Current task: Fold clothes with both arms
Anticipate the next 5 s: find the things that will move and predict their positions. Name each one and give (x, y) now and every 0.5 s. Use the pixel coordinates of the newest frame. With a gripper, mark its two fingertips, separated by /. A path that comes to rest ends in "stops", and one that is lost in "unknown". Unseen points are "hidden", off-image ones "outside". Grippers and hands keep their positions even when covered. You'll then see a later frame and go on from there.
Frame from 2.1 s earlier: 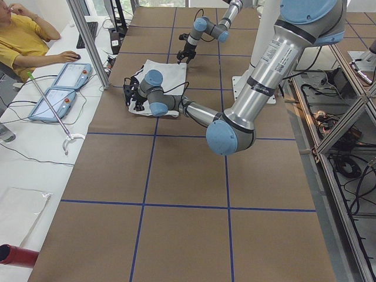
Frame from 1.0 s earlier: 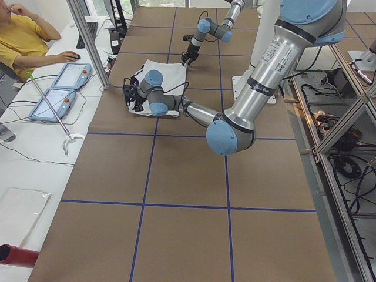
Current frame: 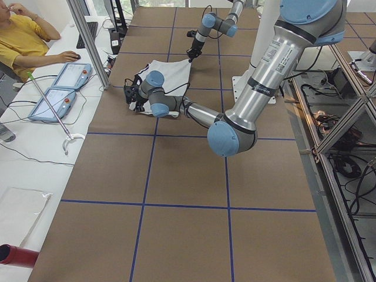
white T-shirt with black trim: (162, 87) (176, 85) (190, 82) (204, 80) (206, 80) (206, 80) (203, 81) (198, 83) (192, 85) (185, 87) (179, 88)
robot's left gripper: (135, 110)/(134, 102) (146, 96)/(144, 87) (169, 93)/(165, 81) (190, 99)/(185, 89) (200, 107)/(194, 98) (204, 110)/(199, 102) (203, 109)/(200, 105) (197, 108)/(197, 107) (168, 101)/(168, 101) (145, 100)/(145, 99) (143, 97)/(141, 92)
robot's right gripper: (190, 62)/(191, 62) (221, 63)/(221, 63) (243, 60)/(245, 58) (226, 60)/(235, 55) (205, 58)/(214, 54) (202, 57)/(211, 54) (201, 58)/(210, 54) (201, 58)/(210, 55) stops

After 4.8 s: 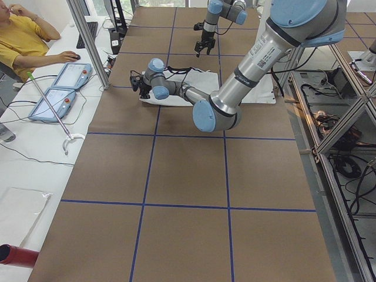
robot's left gripper: (142, 98)/(141, 95) (150, 95)/(147, 83) (153, 96)/(150, 82) (153, 97)/(150, 83) (153, 98)/(150, 84) (154, 100)/(150, 86) (155, 101)/(152, 87) (184, 96)/(179, 83) (208, 100)/(201, 89) (216, 104)/(210, 95) (218, 105)/(213, 97)
robot's right gripper: (198, 57)/(207, 55) (199, 63)/(208, 60) (201, 70)/(210, 67) (204, 73)/(213, 70) (207, 74)/(215, 71) (208, 75)/(213, 73) (210, 74)/(211, 74) stops

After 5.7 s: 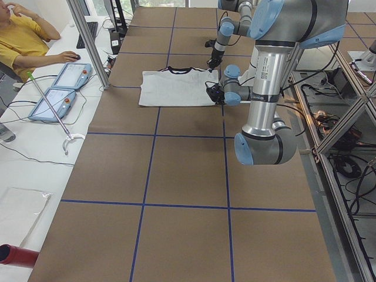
white T-shirt with black trim: (179, 88) (179, 87) (179, 86) (177, 86) (172, 86) (169, 86) (166, 86) stops
robot's left gripper: (217, 104)/(215, 101) (217, 96)/(216, 96) (218, 85)/(218, 84) (197, 80)/(197, 79) (175, 84)/(175, 83) (161, 90)/(161, 89) (145, 99)/(143, 94) (137, 103)/(135, 91) (136, 112)/(138, 100) (131, 139)/(138, 126) (119, 164)/(132, 148)
robot's right gripper: (211, 72)/(211, 72) (211, 71)/(211, 71) (214, 64)/(215, 64) (198, 58)/(198, 58) (179, 58)/(179, 58) (166, 63)/(166, 63) (148, 61)/(152, 59) (139, 51)/(147, 46) (149, 38)/(154, 32) (164, 20)/(165, 14) (173, 11)/(173, 6)

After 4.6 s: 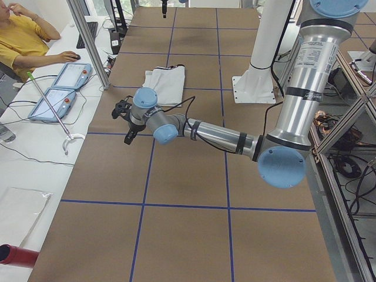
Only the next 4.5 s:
robot's left gripper: (129, 142)/(137, 129) (118, 167)/(131, 151) (121, 182)/(135, 165) (134, 190)/(145, 171) (133, 185)/(142, 166) stops
robot's right gripper: (165, 18)/(166, 13) (174, 10)/(174, 5) (178, 8)/(178, 3) stops

